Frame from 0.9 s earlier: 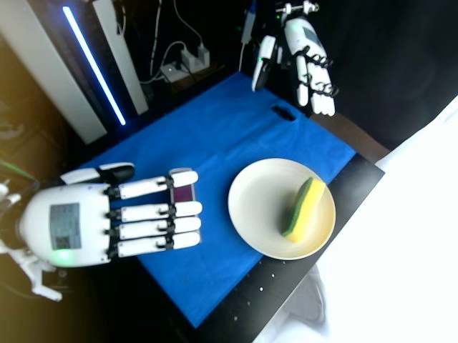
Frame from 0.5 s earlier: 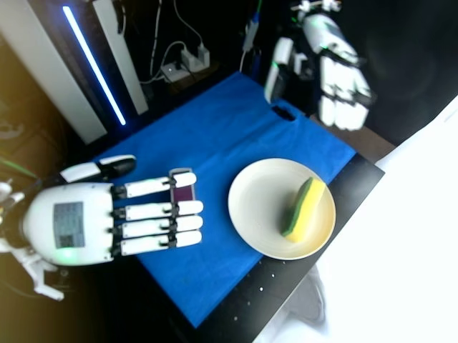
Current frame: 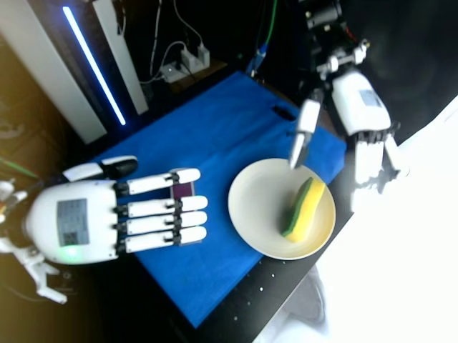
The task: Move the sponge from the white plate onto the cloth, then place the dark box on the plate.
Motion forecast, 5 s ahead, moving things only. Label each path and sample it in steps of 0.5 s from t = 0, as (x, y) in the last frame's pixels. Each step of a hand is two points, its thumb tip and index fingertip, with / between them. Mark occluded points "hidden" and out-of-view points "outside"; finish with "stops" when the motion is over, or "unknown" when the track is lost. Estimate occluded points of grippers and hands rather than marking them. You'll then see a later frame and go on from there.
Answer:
yellow and green sponge: (303, 209) (297, 203) (280, 182) (246, 131) (231, 120) stops
dark purple box: (185, 207) (185, 207) (185, 207) (185, 207) (185, 207) (185, 207) (185, 206) (190, 202) (217, 196) (245, 190) (268, 187)
left robot hand: (137, 164)/(199, 174) (138, 170)/(199, 175) (137, 173)/(198, 177) (138, 169)/(199, 172) (137, 163)/(199, 171) (158, 176)/(225, 173) (165, 198)/(221, 193) (176, 201)/(211, 205) (205, 195)/(240, 198) (233, 189)/(269, 191) (245, 177)/(287, 175)
right robot hand: (293, 167)/(356, 209) (296, 176)/(329, 203) (289, 160)/(304, 183) (257, 109)/(262, 131) (239, 103)/(246, 128) (217, 93)/(248, 130) (206, 83)/(245, 121) (209, 84)/(251, 118) (209, 77)/(256, 102) (209, 70)/(261, 87) (211, 64)/(269, 71)

